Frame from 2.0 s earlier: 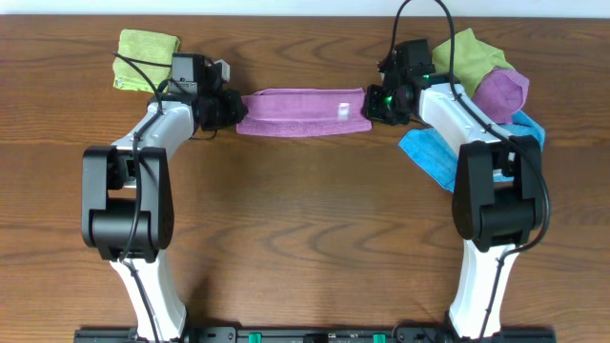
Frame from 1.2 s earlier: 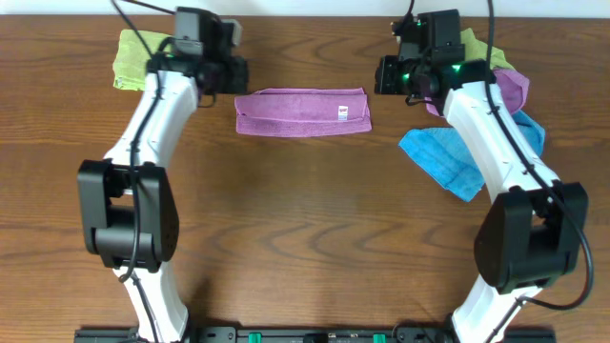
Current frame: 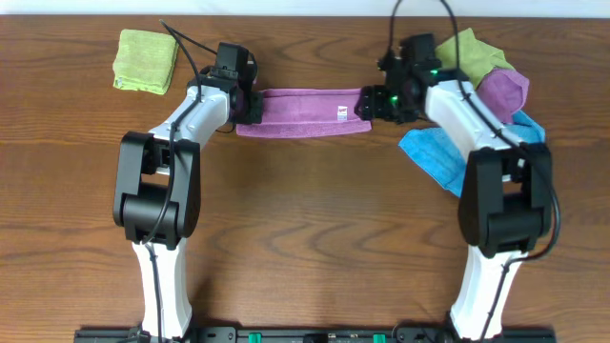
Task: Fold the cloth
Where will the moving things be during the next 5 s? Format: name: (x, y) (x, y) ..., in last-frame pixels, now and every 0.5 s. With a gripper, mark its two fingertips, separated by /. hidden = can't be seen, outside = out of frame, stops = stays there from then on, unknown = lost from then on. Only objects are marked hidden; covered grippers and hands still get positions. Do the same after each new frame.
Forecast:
purple cloth with white tag: (303, 112) (303, 112) (303, 112) (303, 113) (308, 115) (304, 119) (298, 120) (296, 119) (295, 118) (283, 118) (279, 117)
robot's left gripper: (250, 113)/(250, 113) (250, 113)/(251, 113) (250, 113)/(251, 113) (250, 113)/(251, 113) (254, 118)/(254, 118) (259, 123)/(260, 123) (263, 125)/(263, 125) (264, 125)/(265, 125) (223, 79)/(224, 79) (138, 101)/(139, 100) (125, 101)/(126, 101)
robot's right gripper: (359, 109)/(386, 112) (379, 90)/(386, 100) (359, 103)/(369, 113) (353, 111)/(357, 113) (359, 112)/(359, 112) (356, 112)/(356, 112) (320, 113)/(320, 113) (325, 101)/(325, 101) (328, 97)/(328, 97) (291, 106)/(291, 106) (274, 114)/(274, 114)

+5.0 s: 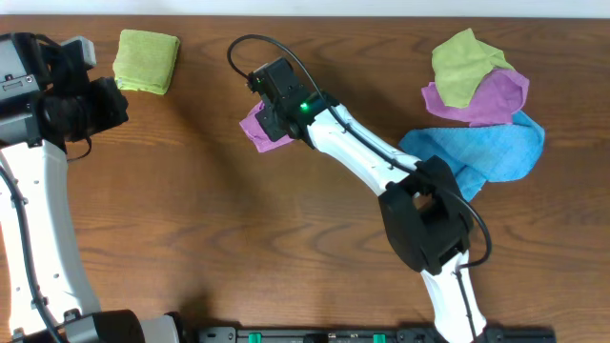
purple cloth with white tag: (279, 117) (278, 117) (278, 117) (278, 117) (278, 117) (278, 117) (278, 117) (278, 117) (278, 117) (280, 107) (282, 97)
robot's left gripper: (125, 101)/(126, 101) (126, 100)/(127, 100) (126, 100)/(127, 100) (125, 97)/(126, 97) (158, 129)/(165, 127) (215, 125)/(228, 124) (229, 134)/(244, 131) (227, 133)/(247, 129) (240, 141)/(265, 133) (247, 143)/(269, 131) (281, 127)/(282, 126)
robot's right gripper: (274, 114)/(274, 114) (269, 124)/(269, 124) (251, 135)/(272, 119) (235, 150)/(256, 133) (289, 109)/(324, 87) (447, 176)/(518, 173) (503, 159)/(562, 175) (482, 157)/(532, 172) (479, 165)/(526, 182) stops

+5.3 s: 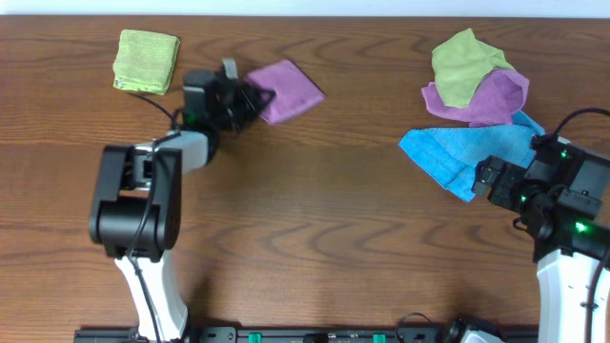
purple cloth with white tag: (283, 91) (202, 8) (131, 6) (129, 20) (131, 33) (138, 45) (142, 55) (141, 60) stops
robot's left gripper: (270, 86)/(271, 85) (185, 1)/(186, 1) (126, 4)/(126, 3) (119, 21)/(120, 20) (129, 25)/(130, 25) (135, 32)/(136, 31) (151, 58)/(152, 58) (119, 74)/(142, 49) (103, 79)/(122, 52) (115, 40)/(139, 19) (131, 74)/(145, 45)

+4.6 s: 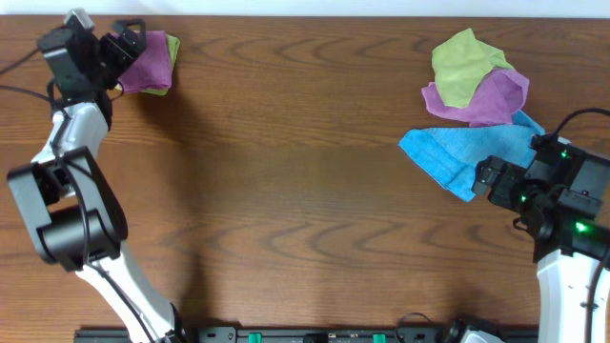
robot's left gripper: (122, 47)/(142, 24) (129, 76)/(144, 47) (113, 51)/(129, 26) (140, 34)/(182, 35) (149, 61)/(195, 68) (75, 117)/(146, 121) (86, 189)/(155, 186) (116, 187)/(172, 182) (121, 197)/(172, 188) (127, 200)/(177, 191) (136, 197)/(186, 191)

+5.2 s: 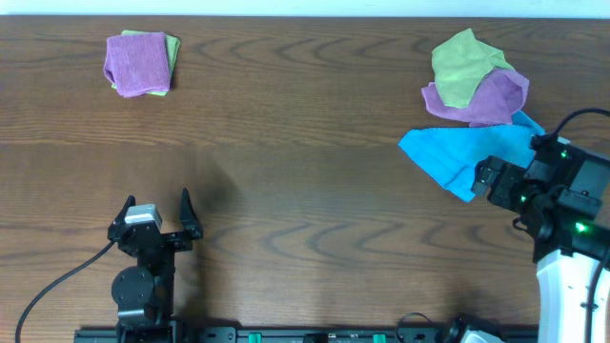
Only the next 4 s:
robot's right gripper: (478, 164)/(525, 182) (455, 169)/(506, 179) (450, 192)/(509, 194) (446, 206)/(501, 210) (440, 207)/(491, 212) stops

